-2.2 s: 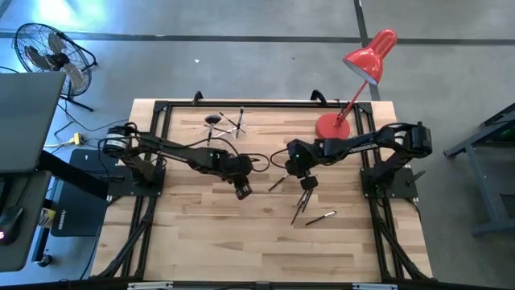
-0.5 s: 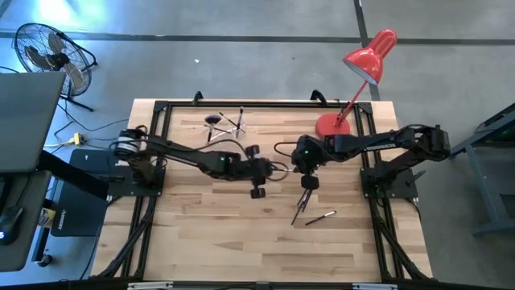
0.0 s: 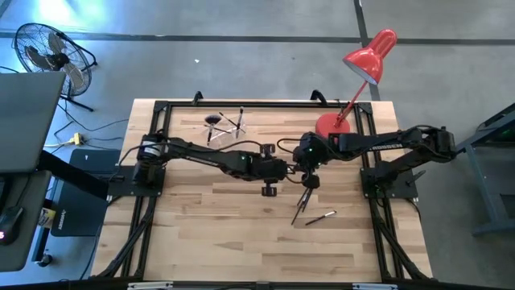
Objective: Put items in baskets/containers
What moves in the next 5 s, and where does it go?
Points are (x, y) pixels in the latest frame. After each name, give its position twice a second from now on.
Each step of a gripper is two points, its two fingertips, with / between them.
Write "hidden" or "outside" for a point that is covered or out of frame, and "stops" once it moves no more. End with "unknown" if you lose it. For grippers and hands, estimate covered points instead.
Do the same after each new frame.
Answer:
dark makeup brush with silver ferrule: (289, 169) (289, 169) (289, 169) (289, 168) (285, 163) (271, 151) (244, 130) (235, 121) (229, 117) (227, 123) (226, 127)
robot's left gripper: (279, 165)/(279, 171) (277, 166)/(277, 172) (277, 168)/(277, 170) (277, 168)/(277, 169) (282, 164)/(282, 166) (277, 155)/(278, 155) (250, 129)/(250, 130) (236, 114)/(237, 114) (233, 110)/(234, 111) (233, 112)/(235, 113) (232, 108)/(234, 109)
robot's right gripper: (293, 171)/(293, 171) (291, 171)/(291, 171) (290, 171)/(290, 171) (291, 171)/(291, 167) (307, 167)/(306, 160) (312, 173)/(311, 167) (298, 165)/(299, 160) (297, 148)/(300, 143) stops

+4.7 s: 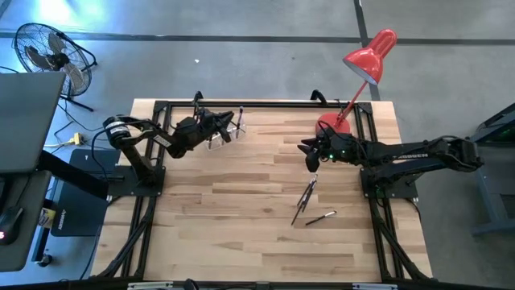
robot's left gripper: (233, 112)/(235, 113) (229, 103)/(231, 105) (246, 120)/(247, 122) (262, 138)/(263, 141) (262, 149)/(264, 151) (249, 164)/(249, 164) (243, 168)/(244, 168) (243, 166)/(244, 171) stops
robot's right gripper: (297, 146)/(300, 142) (297, 146)/(300, 142) (298, 147)/(301, 143) (300, 153)/(304, 149) (304, 166)/(306, 162) (306, 173)/(306, 173) (307, 177)/(307, 177) (325, 203)/(325, 203) (334, 221)/(336, 220) (334, 209)/(335, 209) (328, 201)/(328, 201)

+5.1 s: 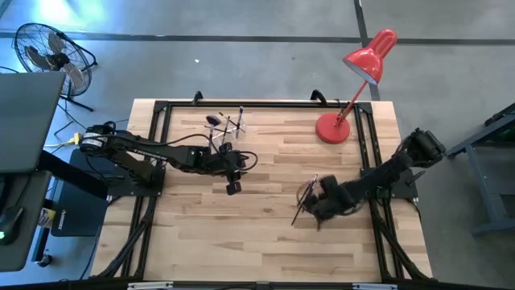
thick black makeup brush: (320, 213) (323, 209) (323, 209) (323, 209) (322, 209) (315, 206) (311, 204) (312, 204) (312, 204) (314, 204) (316, 201)
robot's left gripper: (246, 166)/(248, 172) (247, 167)/(248, 173) (247, 168)/(248, 174) (247, 168)/(248, 174) (248, 168)/(249, 173) (247, 167)/(248, 173) (241, 162)/(243, 168) (243, 155)/(245, 160) stops
robot's right gripper: (323, 196)/(323, 196) (314, 191)/(314, 191) (317, 193)/(321, 192) (317, 200)/(322, 198) (319, 200)/(320, 200) (316, 191)/(316, 191) (314, 185)/(314, 185) (322, 191)/(322, 191) (315, 198)/(320, 197) (314, 201)/(317, 200) (317, 196)/(317, 196)

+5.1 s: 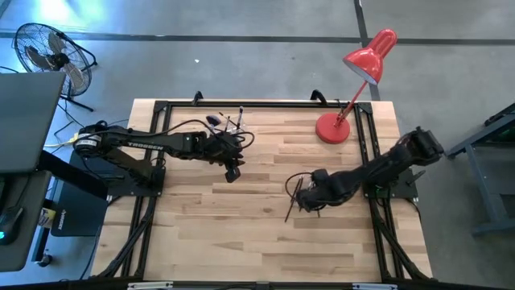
thick black makeup brush: (316, 201) (334, 199) (346, 197) (350, 197) hidden (310, 192) (309, 191) stops
thin black makeup brush: (296, 188) (296, 188) (296, 188) (296, 188) (295, 188) (292, 187) (288, 186) (284, 184) stops
robot's left gripper: (244, 157)/(245, 162) (243, 157)/(245, 162) (244, 157)/(246, 162) (245, 157)/(246, 162) (245, 159)/(247, 164) (245, 161)/(246, 165) (245, 160)/(247, 165) (253, 165)/(254, 170) (253, 166)/(255, 171) (251, 171)/(252, 176) (241, 172)/(242, 177)
robot's right gripper: (317, 194)/(317, 194) (326, 190)/(326, 190) (346, 195)/(352, 195) (345, 196)/(347, 196) (322, 193)/(323, 193) (310, 192)/(311, 192) (310, 189)/(310, 189) (308, 189)/(308, 189) (315, 184)/(316, 184) (306, 183)/(311, 182) (298, 183)/(301, 182)

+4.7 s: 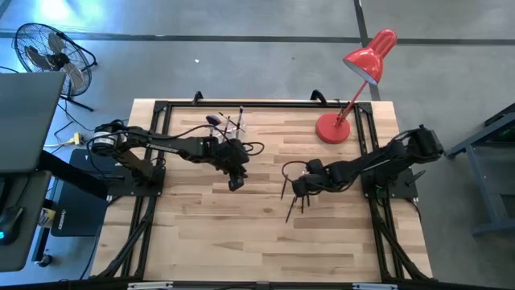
slim black makeup brush: (291, 206) (285, 206) (282, 205) (282, 205) (283, 205) (282, 205) (276, 207) (263, 211) (255, 213) stops
black makeup brush with silver ferrule: (303, 197) (297, 196) (294, 195) (294, 195) (294, 195) (288, 194) (244, 203) (180, 227) (163, 240) stops
thin black makeup brush: (284, 184) (281, 184) (278, 184) (277, 184) (278, 184) (277, 184) (271, 183) (258, 180) (251, 179) stops
long black makeup brush: (299, 187) (292, 187) (288, 188) (288, 188) (288, 188) (288, 189) (283, 192) (278, 196) stops
robot's left gripper: (247, 172)/(248, 177) (237, 172)/(239, 176) (251, 167)/(253, 172) (268, 166)/(268, 171) (286, 174)/(283, 179) (297, 176)/(295, 181) (294, 179)/(291, 184) (291, 181)/(291, 182) (289, 177)/(289, 177) (290, 176)/(290, 176) (291, 179)/(291, 181)
robot's right gripper: (305, 185)/(309, 183) (288, 179)/(291, 177) (287, 175)/(289, 172) (309, 184)/(311, 181) (308, 190)/(309, 186) (307, 191)/(309, 188) (307, 191)/(308, 188) (307, 191)/(308, 188) (301, 189)/(303, 182) (304, 185)/(305, 177) (304, 186)/(306, 179)

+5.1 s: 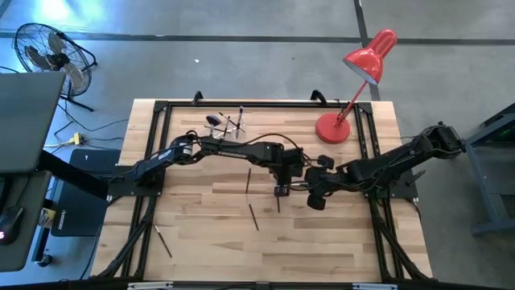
slim black makeup brush: (253, 214) (257, 213) (261, 211) (266, 210) (271, 209) (275, 208) stops

